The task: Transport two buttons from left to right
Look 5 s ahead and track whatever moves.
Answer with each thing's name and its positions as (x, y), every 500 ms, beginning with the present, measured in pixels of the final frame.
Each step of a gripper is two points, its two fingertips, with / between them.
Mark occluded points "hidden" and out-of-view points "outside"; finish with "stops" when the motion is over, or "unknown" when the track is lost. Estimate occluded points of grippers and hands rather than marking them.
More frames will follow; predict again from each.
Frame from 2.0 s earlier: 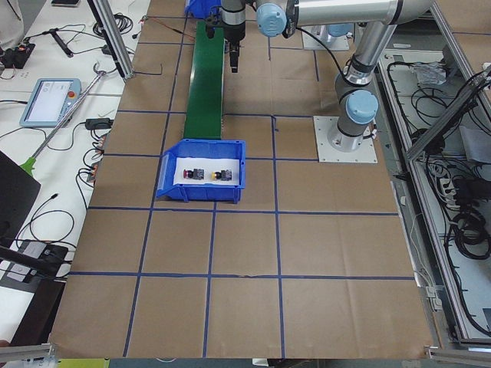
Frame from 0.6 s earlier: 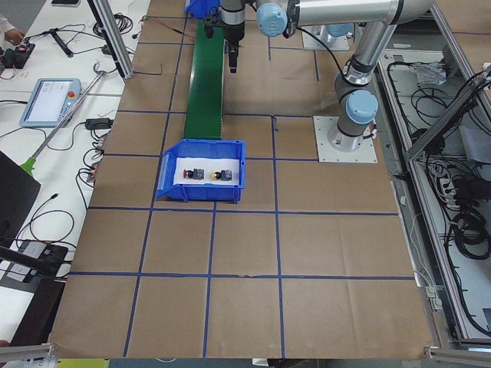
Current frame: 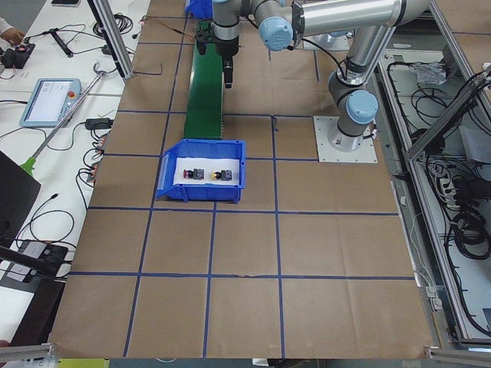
yellow push button: (222, 176) (222, 176) (222, 176) (222, 176) (222, 176) (222, 176) (222, 176) (223, 176) (222, 173) (212, 156) (203, 138)
robot's left gripper: (228, 88)/(227, 71) (227, 109)/(226, 91) (228, 141)/(227, 121) (222, 163)/(221, 142) (216, 172)/(216, 151) (219, 179)/(219, 159) (222, 183)/(223, 164) (222, 183)/(222, 165) (224, 181)/(224, 173) (220, 169)/(220, 160) (207, 149)/(208, 140)

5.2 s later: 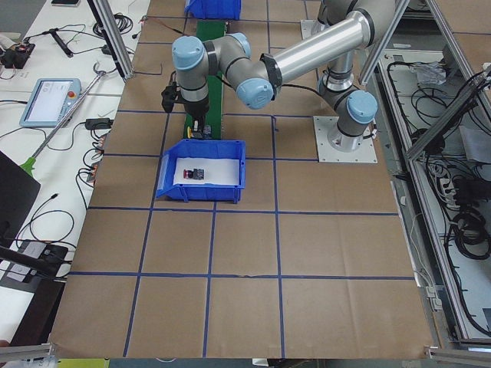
yellow push button: (199, 132) (197, 111) (198, 101) (200, 102) (201, 106) (202, 109) (202, 106) (203, 103) (203, 99) (203, 95) (203, 93)
robot's left gripper: (202, 139)/(203, 130) (199, 115)/(200, 107) (202, 104)/(202, 97) (200, 113)/(201, 106) (202, 115)/(203, 109) (202, 116)/(204, 104) (198, 104)/(200, 89) (205, 82)/(208, 66) (206, 86)/(208, 70) (204, 114)/(206, 96) (196, 142)/(200, 122)

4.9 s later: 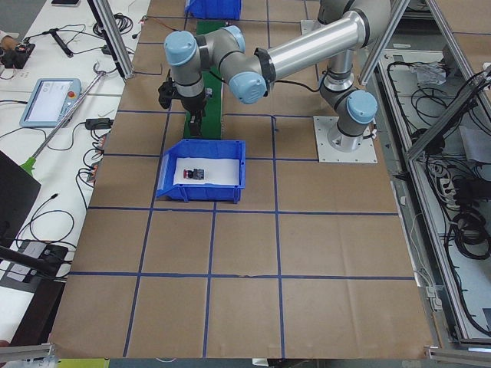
yellow push button: (203, 93) hidden hidden (204, 81) (204, 78) (204, 75) (205, 72) (205, 69) (206, 67) hidden hidden
red push button: (194, 174) (194, 174) (194, 174) (194, 174) (194, 174) (194, 174) (194, 174) (194, 173) (195, 167) (199, 145) (203, 124)
robot's left gripper: (200, 137)/(203, 117) (183, 154)/(188, 133) (180, 163)/(185, 143) (185, 171)/(189, 152) (190, 180)/(192, 161) (191, 184)/(194, 165) (192, 184)/(194, 166) (193, 179)/(194, 171) (193, 173)/(194, 164) (200, 147)/(201, 138) (204, 128)/(205, 119)
robot's right gripper: outside outside outside outside outside outside outside outside (231, 3)/outside (224, 11)/(226, 1) (214, 21)/(217, 11)

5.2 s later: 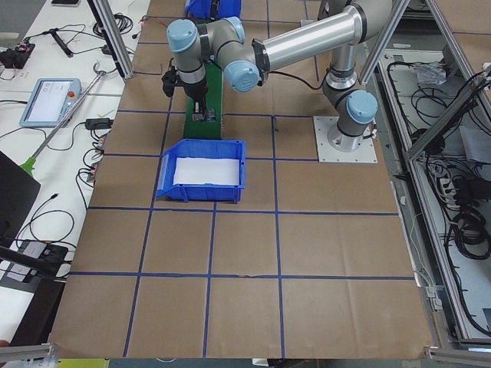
yellow push button: hidden hidden hidden hidden hidden (207, 45) (207, 42) (208, 40) (208, 37) (206, 31) hidden
red push button: (204, 116) (204, 115) (205, 114) (205, 115) (204, 116) (204, 116) (204, 113) (205, 109) (205, 106) (206, 103) (206, 99)
robot's left gripper: (204, 121)/(205, 113) (208, 108)/(208, 100) (205, 116)/(206, 109) (205, 122)/(205, 115) (204, 123)/(205, 116) (200, 122)/(201, 108) (204, 102)/(205, 86) (229, 75)/(229, 59) (237, 71)/(237, 56) stops
robot's right gripper: (213, 24)/(216, 15) (212, 27)/(215, 19) (212, 28)/(214, 19) (212, 29)/(215, 21) (210, 31)/(213, 22) (208, 34)/(211, 25) (205, 39)/(208, 30) (207, 43)/(210, 34) (212, 45)/(215, 38) (210, 38)/(212, 34) (206, 10)/(208, 6)

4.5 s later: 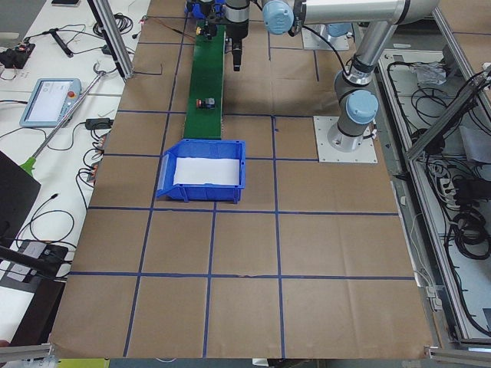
red push button: (206, 103) (206, 99) (206, 96) (206, 93) (206, 89) (207, 86) (207, 83) (207, 79) (208, 76) (208, 73) (208, 70)
robot's right gripper: (210, 38)/(212, 34) (206, 12)/(208, 8) outside outside outside (228, 1)/outside (231, 4)/(230, 1) (230, 4)/outside outside outside outside

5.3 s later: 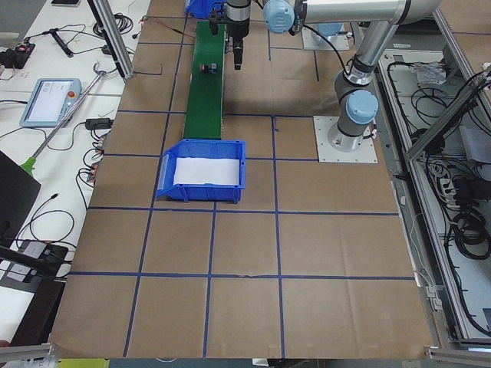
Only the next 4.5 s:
red push button: (208, 68) (208, 65) (209, 62) (209, 59) (209, 56) (209, 53) (210, 50) (210, 47) (210, 44) (210, 41)
robot's right gripper: outside outside (215, 4)/outside (214, 17)/(217, 9) (212, 22)/(216, 14) (209, 22)/(213, 14) (204, 25)/(208, 17) (204, 35)/(207, 27) (211, 43)/(214, 34) (212, 48)/(214, 39)

